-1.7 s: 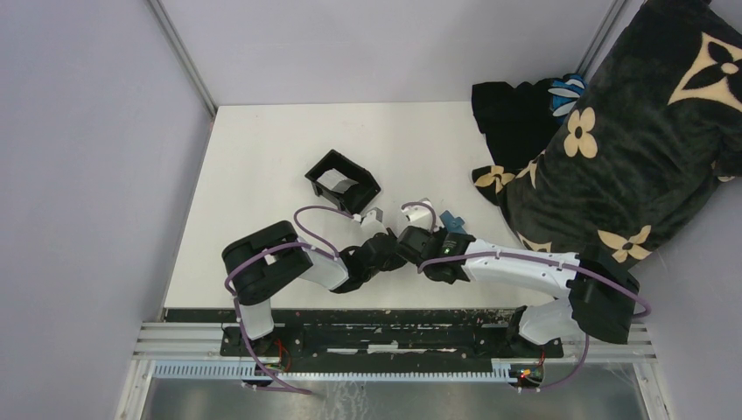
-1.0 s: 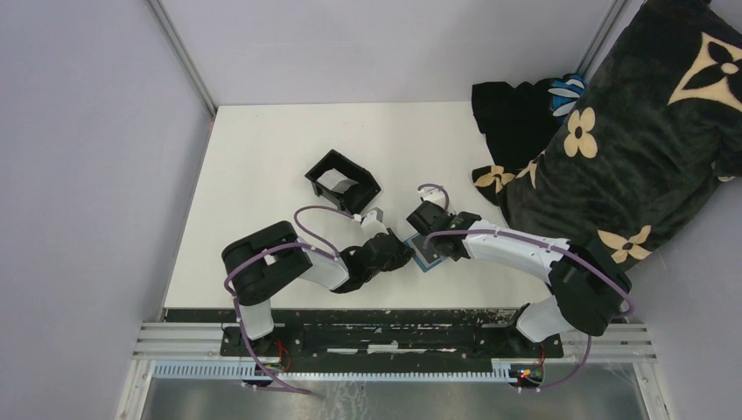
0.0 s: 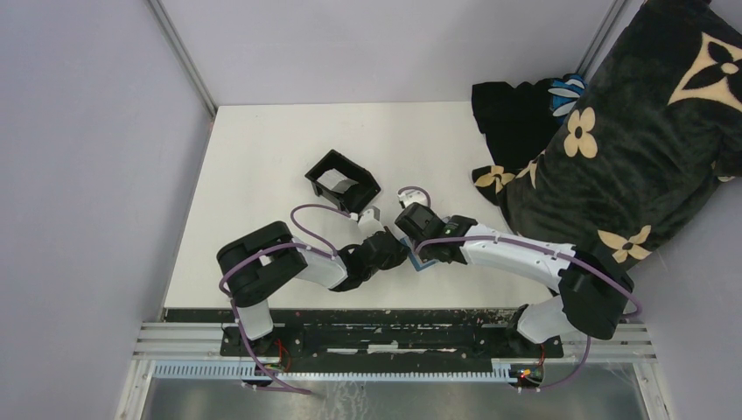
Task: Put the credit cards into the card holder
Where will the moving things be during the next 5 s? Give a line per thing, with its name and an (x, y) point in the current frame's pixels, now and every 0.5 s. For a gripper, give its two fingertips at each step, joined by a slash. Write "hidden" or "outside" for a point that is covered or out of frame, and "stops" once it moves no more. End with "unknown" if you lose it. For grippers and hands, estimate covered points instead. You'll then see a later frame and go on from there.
robot's right gripper: (429, 245)/(429, 245) (420, 254)/(420, 254) (417, 257)/(417, 257) (417, 259)/(417, 259) (419, 256)/(419, 256) (426, 252)/(426, 252) (442, 236)/(442, 236) (445, 233)/(445, 233) (421, 252)/(421, 252) (416, 256)/(416, 256) (414, 257)/(414, 257)

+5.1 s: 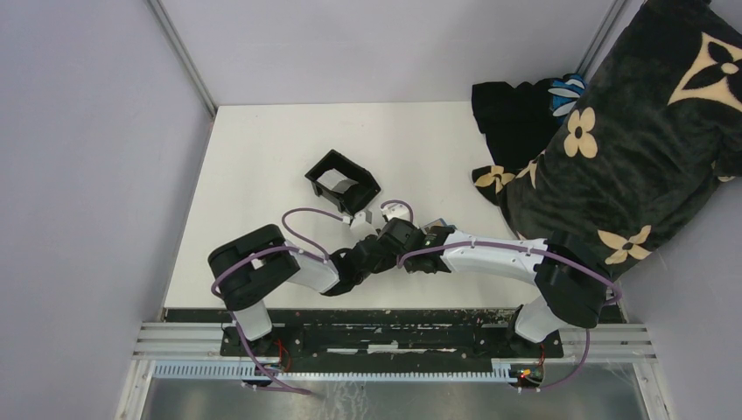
robot's left gripper: (401, 250)/(402, 250) (395, 251)/(395, 251) (391, 250)/(391, 250) (389, 250)/(389, 250) (390, 251)/(390, 251) (395, 248)/(395, 248) (394, 249)/(394, 249) (384, 250)/(385, 249) stops
robot's right gripper: (414, 257)/(414, 257) (410, 258)/(410, 258) (404, 259)/(404, 259) (401, 261)/(401, 261) (403, 261)/(403, 261) (405, 257)/(405, 257) (405, 255)/(405, 255) (405, 259)/(405, 259) (401, 256)/(401, 256) (393, 255)/(393, 255) (389, 254)/(389, 254)

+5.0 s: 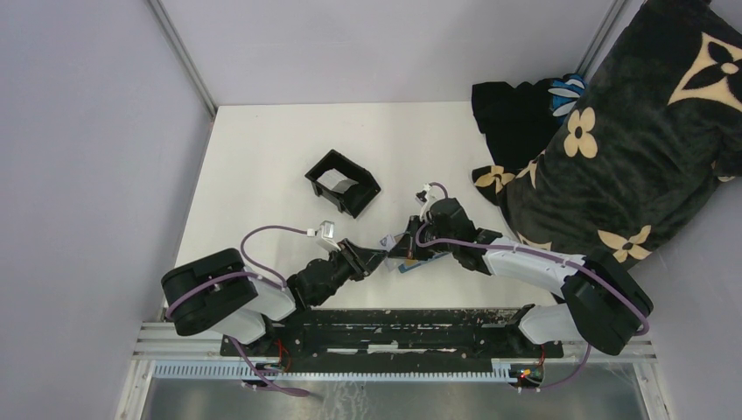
robot's left gripper: (382, 252)/(387, 251) (379, 254)/(384, 252) (379, 253)/(383, 251) (376, 252)/(379, 250) (376, 250)/(378, 249) (376, 249)/(376, 249) (374, 249)/(374, 249) (371, 246)/(371, 246) (372, 252)/(372, 252) (375, 249)/(375, 249) (378, 248)/(378, 248)
robot's right gripper: (390, 254)/(390, 254) (389, 254)/(389, 254) (387, 255)/(387, 255) (384, 255)/(384, 255) (382, 253)/(382, 253) (383, 254)/(383, 254) (385, 257)/(393, 259) (408, 242)/(416, 243) (426, 246)/(429, 246) stops

